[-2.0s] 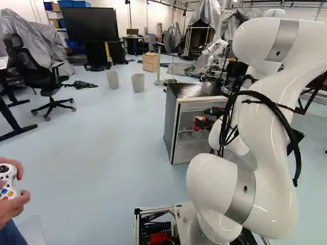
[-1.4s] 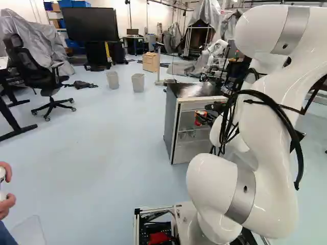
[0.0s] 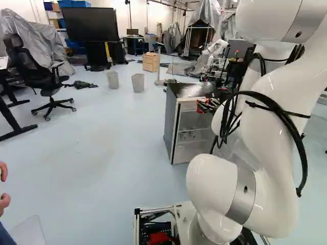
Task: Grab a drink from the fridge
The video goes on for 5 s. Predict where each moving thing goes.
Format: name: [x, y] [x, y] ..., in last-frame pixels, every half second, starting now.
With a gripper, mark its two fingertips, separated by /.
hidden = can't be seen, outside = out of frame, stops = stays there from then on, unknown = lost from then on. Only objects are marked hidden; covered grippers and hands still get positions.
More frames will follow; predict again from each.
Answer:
red soda can: [201, 106] [202, 102] [204, 97] [206, 93] [206, 92] [204, 91] [202, 91] stops
robot's right gripper: [197, 100]/[203, 99] [197, 97]/[204, 95] [199, 92]/[206, 90] [201, 88]/[208, 86] [202, 87]/[209, 86] [201, 86]/[208, 85] [199, 85]/[206, 84] [197, 85]/[203, 84] [196, 85]/[203, 84] [196, 85]/[203, 85] [192, 87]/[209, 85]

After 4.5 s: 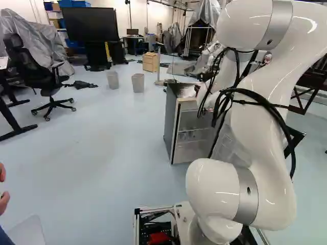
robot's right gripper: [196, 85]/[203, 85] [192, 87]/[209, 85] [196, 89]/[214, 88] [203, 89]/[223, 89] [213, 89]/[233, 90] [223, 93]/[244, 94] [232, 95]/[255, 98] [242, 96]/[265, 101] [250, 96]/[275, 102] [257, 97]/[282, 105] [263, 100]/[287, 109]

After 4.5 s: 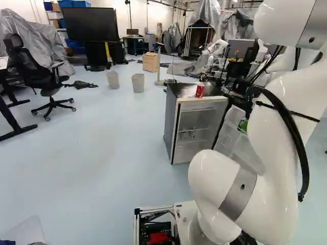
black mini fridge door: [253, 146] [253, 146] [253, 146] [253, 146] [253, 146] [253, 146] [251, 147] [248, 148] [245, 150] [241, 151] [236, 152]
robot's right gripper: [257, 97]/[282, 105] [263, 100]/[287, 109] [265, 105]/[288, 116] [267, 111]/[290, 122] [266, 113]/[288, 125] [267, 115]/[290, 127] [266, 117]/[290, 130] [265, 119]/[289, 133] [263, 121]/[288, 136] [260, 123]/[286, 138] [255, 124]/[280, 138]

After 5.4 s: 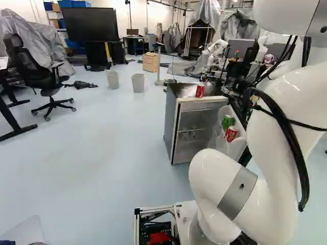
black mini fridge door: [232, 152] [225, 152] [218, 151] [212, 149] [207, 147] [203, 144] [202, 142] [201, 140] stops
robot's right gripper: [250, 124]/[275, 139] [243, 125]/[268, 139] [235, 124]/[259, 138] [226, 124]/[250, 136] [217, 122]/[240, 133] [207, 121]/[230, 130] [198, 119]/[220, 126] [189, 117]/[210, 122] [180, 115]/[201, 119] stops

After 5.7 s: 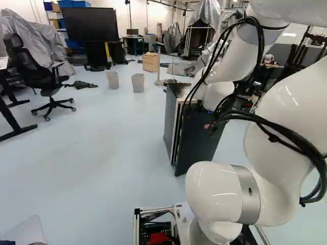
robot's right gripper: [189, 117]/[210, 121] [189, 116]/[210, 120] [189, 115]/[209, 119] [188, 113]/[208, 117] [187, 112]/[207, 115] [185, 110]/[204, 113] [183, 108]/[202, 112] [184, 110]/[204, 114] [183, 109]/[202, 112] stops

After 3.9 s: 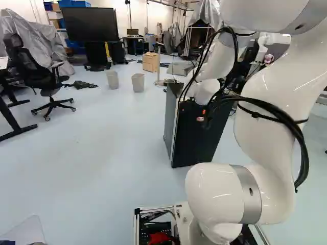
robot's right gripper: [183, 110]/[202, 113] [182, 108]/[201, 111] [182, 108]/[201, 111] [184, 110]/[204, 113] [184, 102]/[204, 105] [186, 90]/[206, 93] [187, 82]/[207, 84] [187, 85]/[206, 87] [187, 90]/[206, 92] [190, 91]/[207, 94] [190, 90]/[208, 93]

